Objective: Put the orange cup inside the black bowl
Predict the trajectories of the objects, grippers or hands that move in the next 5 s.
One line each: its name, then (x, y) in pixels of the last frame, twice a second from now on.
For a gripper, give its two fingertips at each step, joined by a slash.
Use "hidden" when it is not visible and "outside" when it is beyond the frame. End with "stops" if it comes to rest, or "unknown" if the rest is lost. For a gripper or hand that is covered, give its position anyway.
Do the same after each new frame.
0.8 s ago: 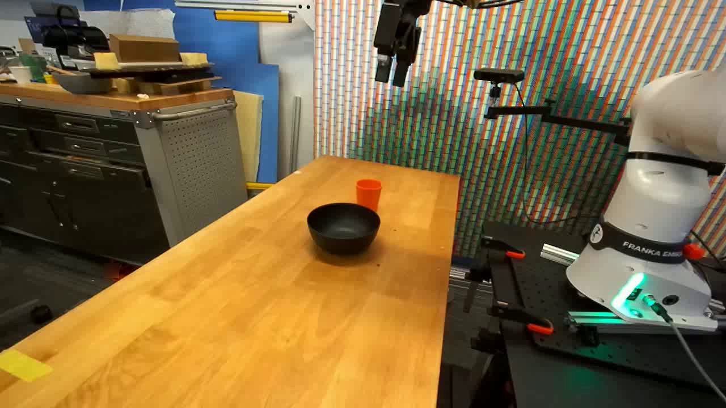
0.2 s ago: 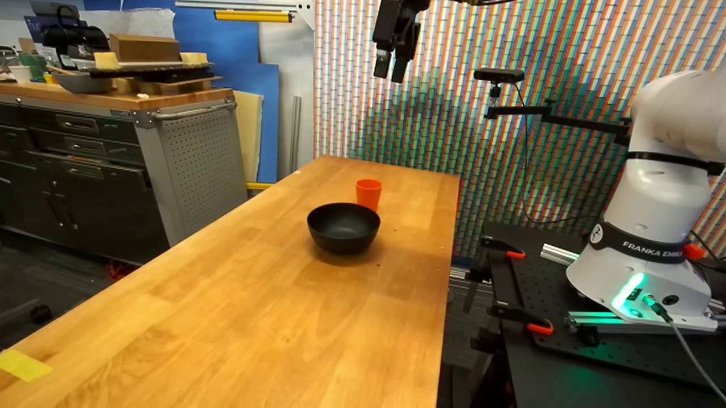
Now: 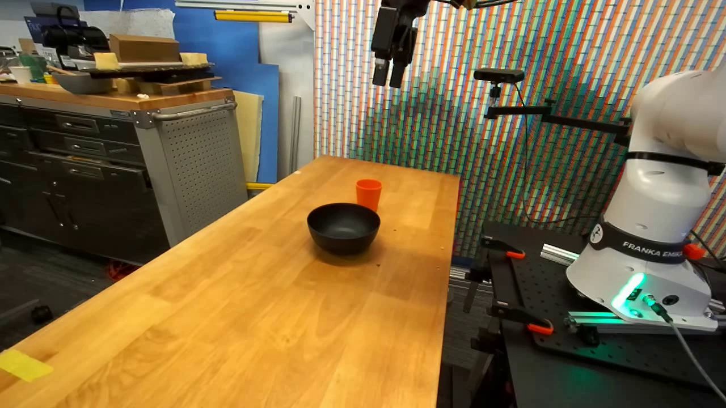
gripper: (393, 87)/(379, 86) (383, 110)/(365, 115) (392, 138)/(372, 145) (394, 167)/(373, 175) (387, 174)/(365, 181) (385, 183)/(372, 188) (382, 188)/(379, 189) (379, 184)/(377, 184) (369, 162)/(367, 162) (360, 140)/(358, 140) (374, 173)/(373, 174)

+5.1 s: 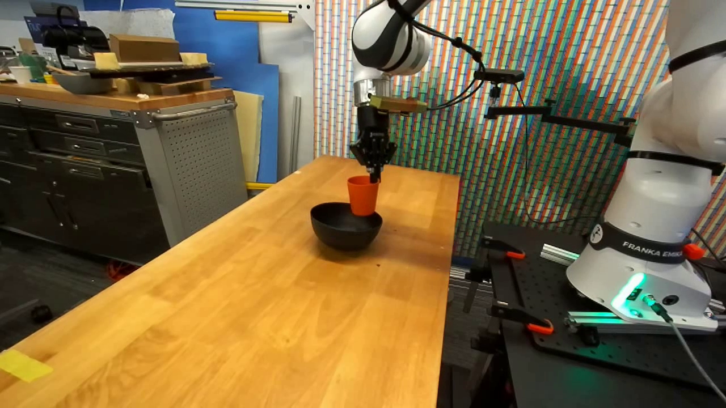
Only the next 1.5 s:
orange cup: (363, 195) (361, 205) (359, 214) (357, 222)
gripper: (377, 183)/(376, 183) (376, 200)/(375, 200) (374, 201)/(368, 202) (372, 169)/(349, 169)

